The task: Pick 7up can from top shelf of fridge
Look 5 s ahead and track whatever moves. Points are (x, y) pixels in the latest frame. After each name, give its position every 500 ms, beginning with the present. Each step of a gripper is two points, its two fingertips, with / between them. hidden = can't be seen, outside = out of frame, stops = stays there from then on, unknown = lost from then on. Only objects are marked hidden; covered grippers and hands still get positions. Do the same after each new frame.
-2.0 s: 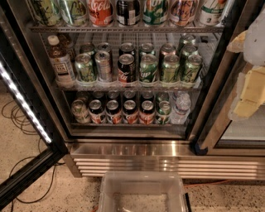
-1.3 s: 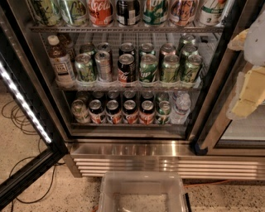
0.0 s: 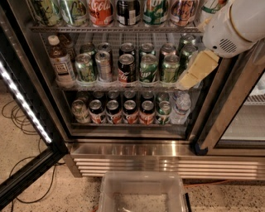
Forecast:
robot gripper with yellow fingers: (178, 86)/(199, 28) (179, 82)/(205, 26) (183, 77)/(217, 24) (184, 75)/(220, 24) (184, 74)/(221, 24) (183, 65)/(221, 18) (178, 37)/(219, 0) (174, 34)/(212, 0) (167, 31)/(202, 0) (160, 27)/(192, 0) (152, 24)/(182, 0)

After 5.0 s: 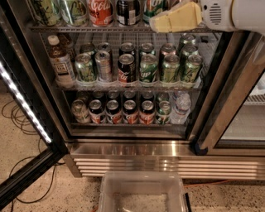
robot gripper with yellow fingers: (152, 24)/(182, 0) (157, 18)/(186, 0) (162, 12)/(190, 0) (167, 6)/(194, 0) (171, 2)/(199, 0) (178, 0)/(205, 0) (186, 0)/(213, 0) (194, 0)/(219, 0) (195, 0)/(219, 0) (189, 0)/(214, 0) (193, 0)/(215, 0)

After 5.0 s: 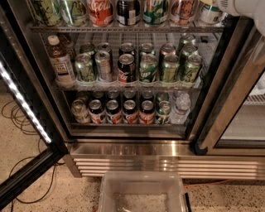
robot gripper with yellow fingers: (193, 0)/(215, 0) outside outside outside (180, 0)/(203, 0) (180, 0)/(202, 0) (186, 0)/(207, 0) (190, 0)/(209, 0) outside outside outside

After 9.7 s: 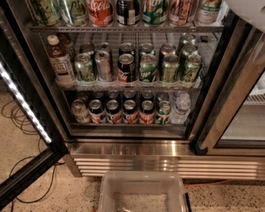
white and green soda can: (209, 11) (209, 11) (210, 11) (210, 10) (210, 10) (211, 10) (212, 9) (213, 7) (214, 4) (215, 2) (215, 2)

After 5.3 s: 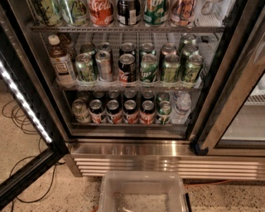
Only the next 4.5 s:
white and green soda can: (207, 7) (208, 8) (210, 10) (210, 10) (210, 10) (210, 10) (210, 10) (210, 10) (213, 12) (212, 12)

